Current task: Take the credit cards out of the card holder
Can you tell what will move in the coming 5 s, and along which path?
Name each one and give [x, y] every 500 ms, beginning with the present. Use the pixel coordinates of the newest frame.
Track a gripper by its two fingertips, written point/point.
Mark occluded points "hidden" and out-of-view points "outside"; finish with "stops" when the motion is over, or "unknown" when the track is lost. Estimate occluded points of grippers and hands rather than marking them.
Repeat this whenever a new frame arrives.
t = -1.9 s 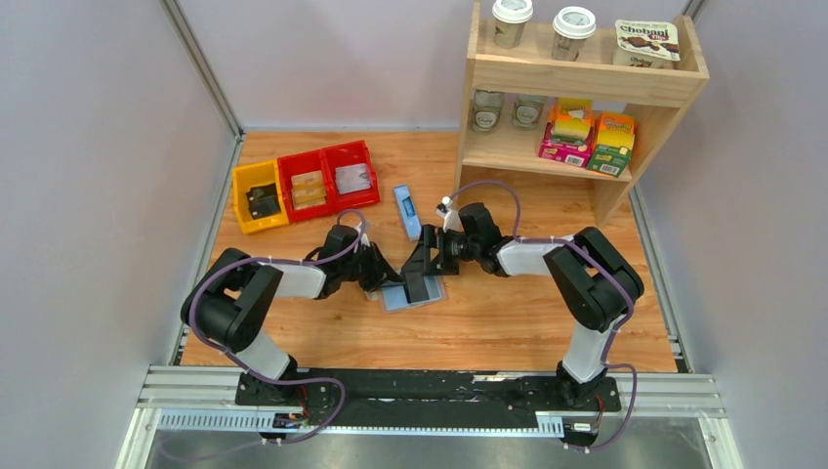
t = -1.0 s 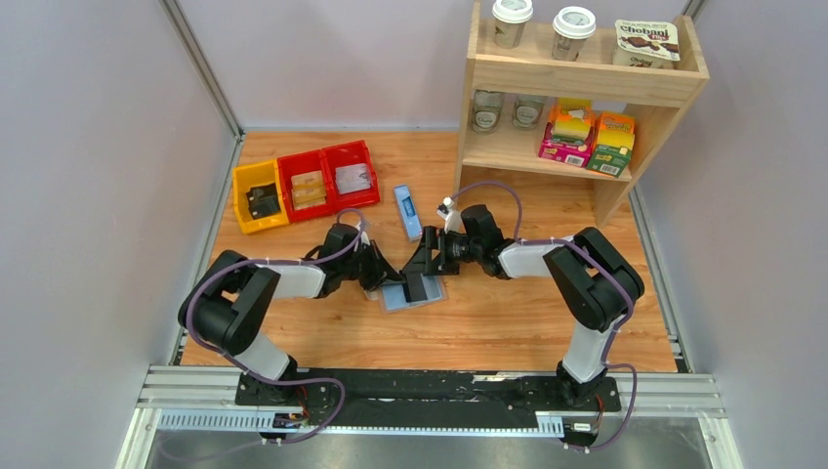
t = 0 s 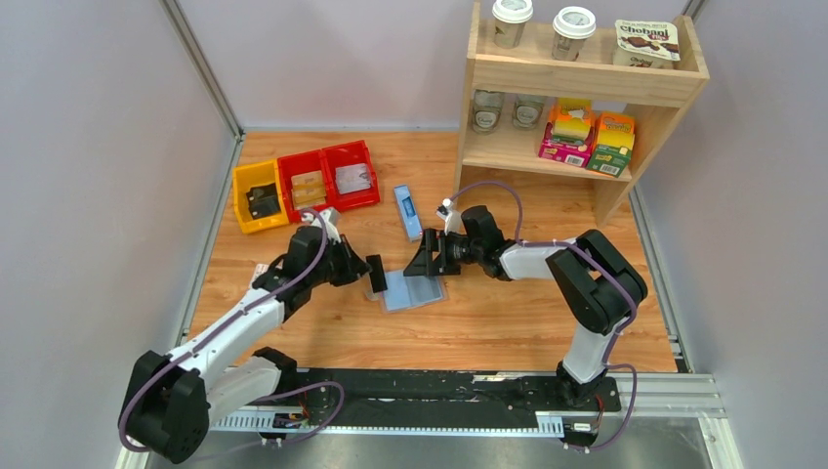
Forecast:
black credit card: [376, 272] [266, 201] [260, 200] hidden hidden hidden hidden [263, 200] stops
robot's left gripper: [369, 267]/[369, 267] [307, 195]/[307, 195] [279, 188]/[279, 188] [265, 184]/[265, 184] [266, 204]/[267, 205] [252, 196]/[264, 203] [294, 186]/[314, 187] [389, 262]/[396, 261] [399, 280]/[405, 279] [396, 289]/[401, 288] [401, 289]/[405, 288]
robot's right gripper: [405, 272]/[425, 272] [406, 273]/[426, 273] [407, 274]/[426, 273] [408, 274]/[427, 273] [408, 273]/[427, 272] [409, 273]/[428, 272] [411, 272]/[432, 273] [418, 272]/[442, 272] [419, 276]/[444, 276] [413, 283]/[439, 282] [390, 295]/[414, 291]

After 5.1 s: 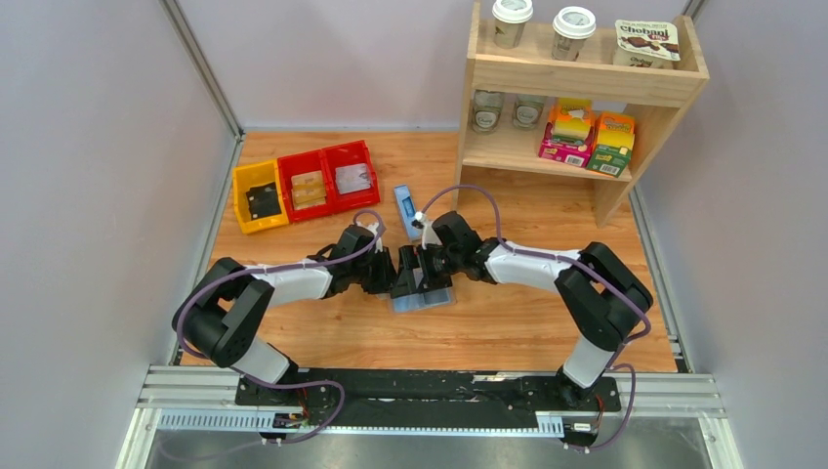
blue card holder: [422, 290] [421, 291] [421, 291] [420, 291] [406, 298] [379, 302] [382, 301] [386, 300] stops
black credit card: hidden hidden hidden [436, 289] [420, 294] [393, 298] [396, 298] [401, 299] stops
robot's left gripper: [401, 289]/[405, 288] [401, 289]/[405, 288] [401, 289]/[405, 288] [401, 289]/[405, 288] [383, 293]/[388, 292] [357, 293]/[364, 290] [373, 290]/[377, 288] [378, 288]/[385, 286] [336, 284]/[344, 281] [340, 285]/[348, 282] [376, 285]/[383, 282]
robot's right gripper: [391, 296]/[416, 291] [409, 281]/[440, 275] [412, 289]/[444, 285] [400, 288]/[429, 283] [382, 296]/[408, 290] [366, 296]/[388, 291] [356, 295]/[377, 290] [362, 295]/[383, 291] [352, 295]/[371, 289] [355, 294]/[376, 290] [383, 273]/[407, 270]

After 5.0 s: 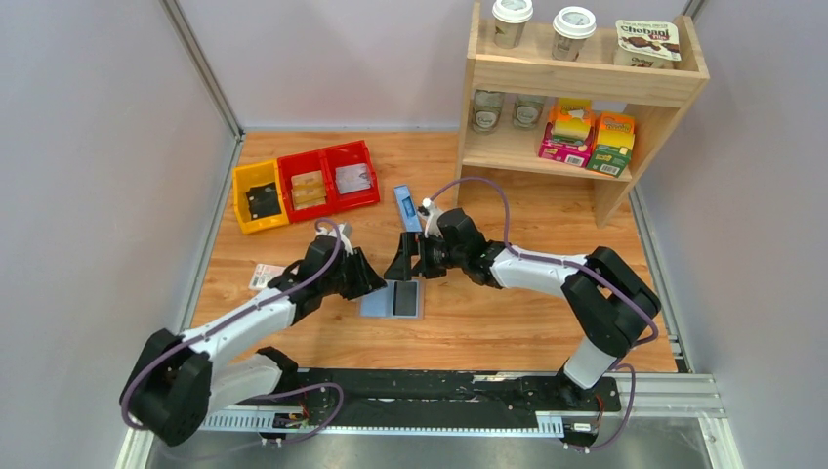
robot's left gripper: [379, 286]/[386, 283] [392, 292]/[399, 289] [393, 293]/[400, 290] [396, 292]/[397, 292] [389, 292]/[389, 292] [388, 293]/[388, 293] [388, 294]/[388, 294] [384, 296]/[387, 293] [388, 296]/[389, 295] stops
robot's right gripper: [385, 276]/[409, 272] [391, 287]/[416, 286] [392, 290]/[416, 289] [392, 289]/[416, 289] [389, 288]/[413, 288] stops

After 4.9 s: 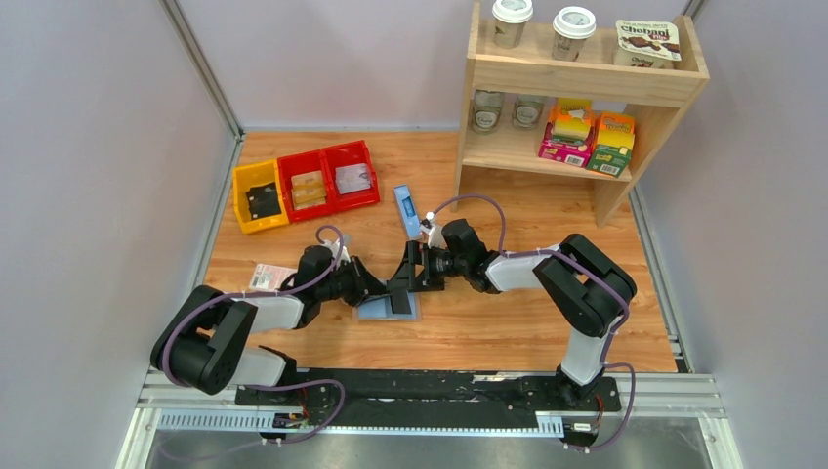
black credit card: [400, 298] [396, 300] [393, 301] [389, 302] [377, 296] [354, 275] hidden hidden hidden hidden hidden
robot's left gripper: [391, 292]/[392, 291] [385, 294]/[385, 293] [376, 299]/[378, 298] [380, 303]/[383, 300] [374, 295]/[374, 295] [355, 278]/[355, 278] [293, 200]/[293, 200] [264, 181]/[264, 181] [258, 188]/[258, 188] [259, 199]/[263, 201] [257, 180]/[268, 181]

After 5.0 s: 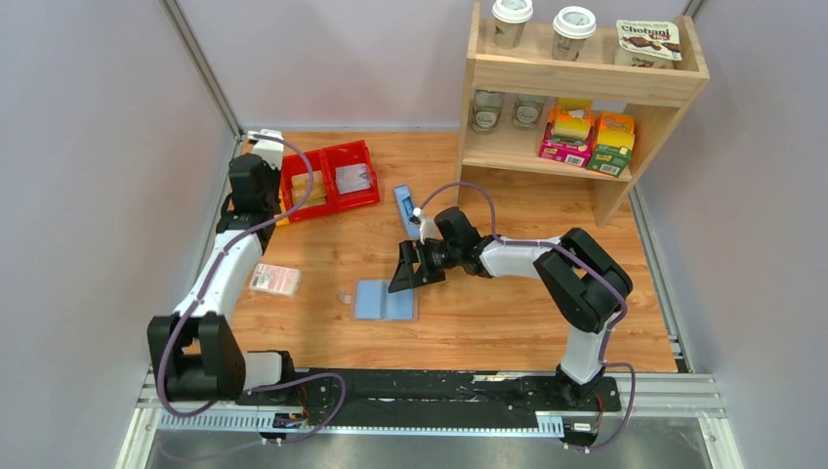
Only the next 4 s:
robot's left gripper: [258, 180]/[269, 180] [339, 272]/[347, 271] [365, 296]/[370, 295] [377, 295]/[379, 295] [375, 296]/[377, 296] [375, 297]/[377, 296] [375, 297]/[377, 296] [360, 292]/[367, 290] [255, 246]/[279, 236]
robot's right gripper: [391, 289]/[411, 284] [397, 294]/[424, 290] [393, 295]/[423, 293] [377, 286]/[404, 288] [389, 288]/[420, 290] [392, 296]/[424, 297] [378, 289]/[408, 290] [380, 267]/[409, 267] [501, 205]/[541, 211]

